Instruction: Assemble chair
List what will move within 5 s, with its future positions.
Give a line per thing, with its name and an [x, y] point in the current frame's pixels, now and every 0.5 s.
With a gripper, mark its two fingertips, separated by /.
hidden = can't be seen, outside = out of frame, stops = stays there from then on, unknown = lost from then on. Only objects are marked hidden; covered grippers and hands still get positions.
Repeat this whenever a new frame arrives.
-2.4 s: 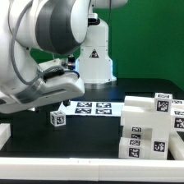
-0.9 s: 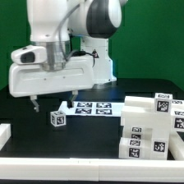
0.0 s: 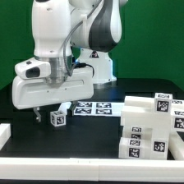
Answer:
white cube nut with markers: [58, 118] [56, 119] [83, 91] [84, 91] [108, 81] [136, 71] [149, 76] [164, 81] [164, 87] [161, 89] [161, 89]
gripper: [42, 121]/[66, 116] [49, 120]/[60, 118] [72, 95]/[84, 93] [75, 92]/[88, 91] [123, 67]/[137, 66] [130, 71]/[144, 71] [146, 76]/[160, 77] [157, 80]/[171, 80] [158, 86]/[172, 87] [155, 88]/[169, 89] [154, 89]/[168, 90]

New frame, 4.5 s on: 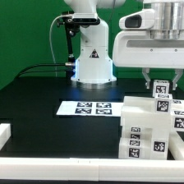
gripper: [155, 88]/[169, 89] [154, 89]/[168, 90] [155, 89]/[169, 90] [155, 89]/[169, 90] [156, 89]/[169, 90] [160, 88]/[171, 91] [156, 87]/[176, 92] [150, 87]/[180, 91] [150, 90]/[182, 90] [147, 91]/[178, 90] [156, 90]/[170, 91]

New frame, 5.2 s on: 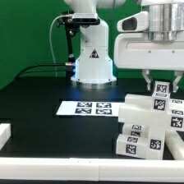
white chair assembly: [150, 125] [150, 126] [150, 126] [150, 126] [150, 126] [150, 126] [150, 126] [151, 127] [153, 127] [154, 128] [154, 128]
gripper: [156, 90]/[170, 91] [155, 90]/[166, 92] [154, 90]/[168, 93] [147, 91]/[178, 91] [147, 91]/[178, 89] [152, 91]/[173, 90] [156, 91]/[170, 91] [157, 91]/[169, 92] [157, 92]/[171, 93] [154, 90]/[182, 92] [146, 93]/[179, 93]

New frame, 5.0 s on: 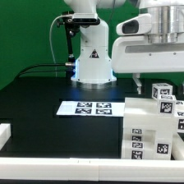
white cube nut with markers: [162, 92] [162, 92] [166, 92] [162, 93] [159, 94] [158, 94] [158, 94] [158, 94] [157, 94] [160, 94] [160, 94]
white chair assembly: [154, 128] [154, 128] [159, 128] [157, 129] [156, 130] [156, 130] [156, 130] [155, 130] [154, 129] stops
gripper: [146, 93]/[179, 93] [150, 94]/[173, 93] [161, 93]/[174, 94] [154, 93]/[162, 95] [148, 92]/[172, 94] [143, 91]/[176, 91] [144, 93]/[173, 93] [152, 93]/[167, 94] [155, 92]/[166, 95] [153, 92]/[172, 96] [147, 91]/[181, 93]

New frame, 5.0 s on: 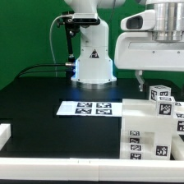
white cube nut with markers: [160, 94] [161, 94] [161, 94] [158, 94] [158, 95] [159, 95] [159, 95] [159, 95] [158, 96] [157, 96] [158, 97]
white chair assembly: [153, 129] [153, 129] [152, 129] [151, 129] [151, 130] [151, 130] [151, 130] [151, 130] [150, 130] [147, 130] [145, 131]
gripper: [147, 91]/[181, 93] [149, 92]/[180, 93] [158, 93]/[172, 94] [153, 93]/[166, 95] [153, 93]/[166, 96] [145, 91]/[175, 96] [144, 92]/[177, 93] [146, 94]/[169, 93] [151, 93]/[166, 94] [152, 93]/[164, 95] [154, 94]/[162, 96]

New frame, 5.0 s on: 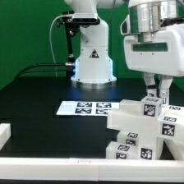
gripper: [154, 94]/[162, 96] [150, 94]/[168, 98] [146, 95]/[177, 97] [138, 101]/[172, 101] [148, 101]/[163, 102] [148, 100]/[162, 103] [154, 101]/[163, 103] [147, 96]/[178, 101] [145, 97]/[180, 99] [149, 99]/[173, 99] [154, 98]/[170, 100]

